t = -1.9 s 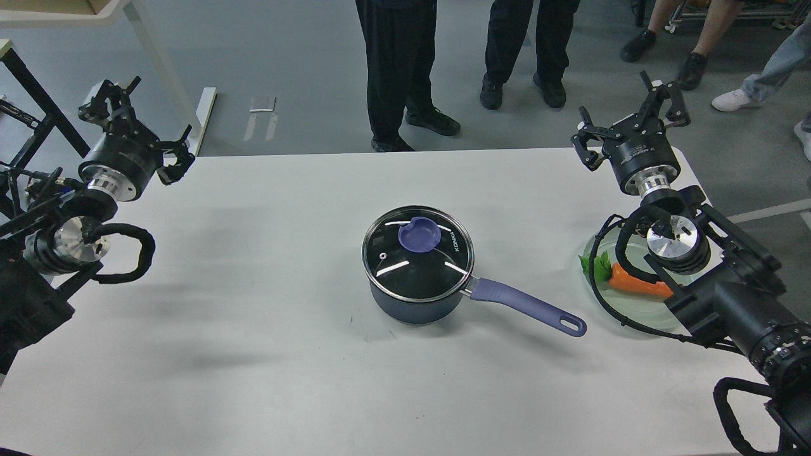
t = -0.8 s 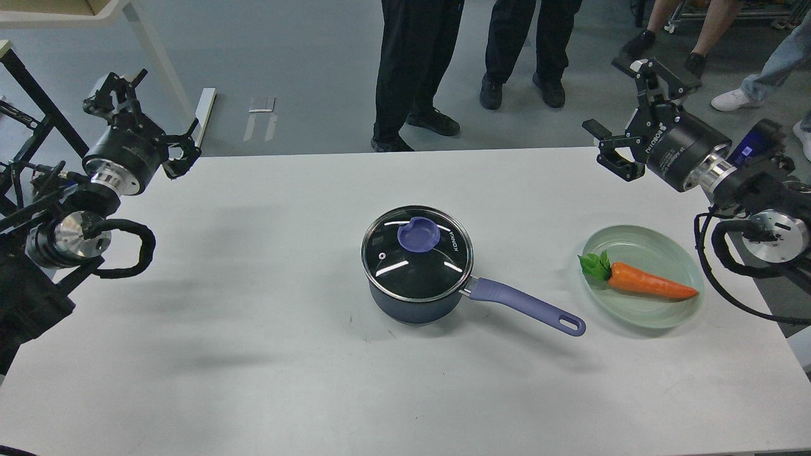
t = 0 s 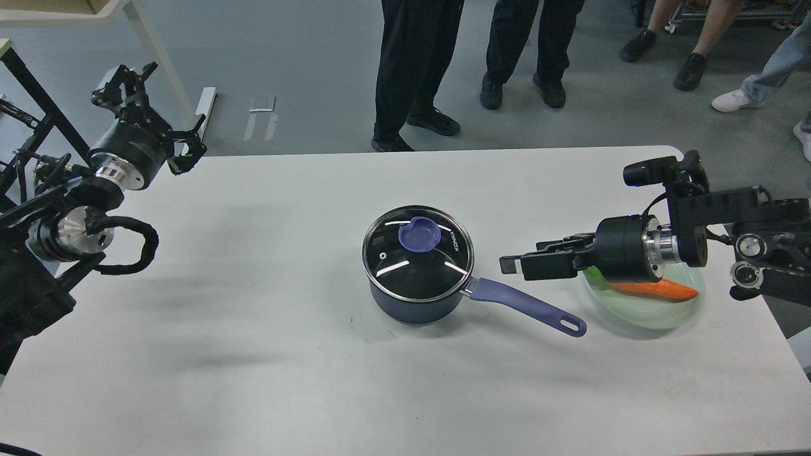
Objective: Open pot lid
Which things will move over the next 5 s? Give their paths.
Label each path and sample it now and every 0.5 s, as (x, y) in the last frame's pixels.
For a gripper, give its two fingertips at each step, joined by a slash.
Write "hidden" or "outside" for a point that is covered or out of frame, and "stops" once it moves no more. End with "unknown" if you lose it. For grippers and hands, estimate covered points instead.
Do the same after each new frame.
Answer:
robot's left gripper: (150, 65)/(196, 111) (148, 64)/(194, 110) (138, 61)/(186, 108) (138, 59)/(185, 106) (191, 43)/(222, 97) (346, 73)/(328, 104) (424, 189)/(392, 160) (440, 249)/(416, 205) (441, 252)/(417, 212) (441, 242)/(430, 221) (439, 226)/(427, 206)
robot's right gripper: (506, 262)/(540, 251) (507, 323)/(530, 291) (510, 320)/(528, 289) (514, 319)/(526, 298) stops

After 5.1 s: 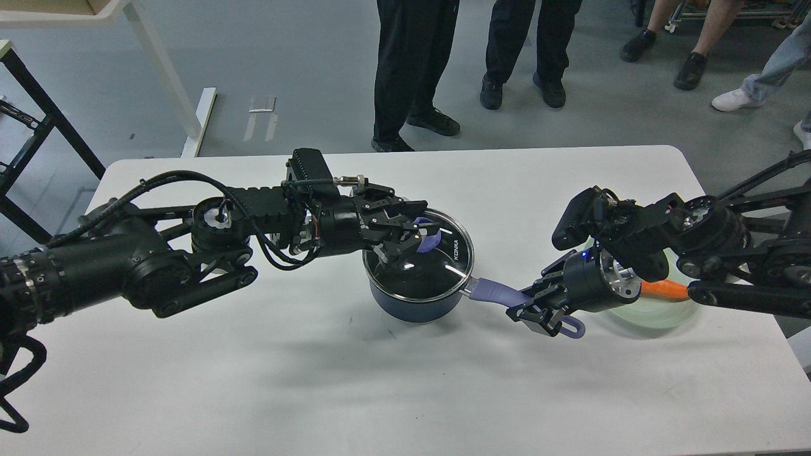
glass lid with purple knob: (418, 253) (419, 253) (421, 253) (421, 254) (415, 247) (323, 213) (234, 260) (222, 267) stops
robot's left gripper: (438, 226)/(426, 206) (440, 237)/(420, 203) (437, 253)/(417, 218) (431, 249)/(420, 229) (426, 239)/(414, 220) (319, 203)/(305, 186) (239, 247)/(223, 234) (230, 257)/(206, 240) (231, 260)/(202, 240) (213, 175)/(174, 175) (168, 78)/(159, 118)
robot's right gripper: (516, 313)/(522, 302) (516, 315)/(522, 303) (517, 318)/(523, 307) (516, 317)/(522, 305) (515, 314)/(522, 303) (516, 313)/(523, 301) (517, 313)/(524, 301) (516, 314)/(522, 301) (514, 317)/(525, 297) (499, 309)/(526, 273) (499, 110)/(535, 113)

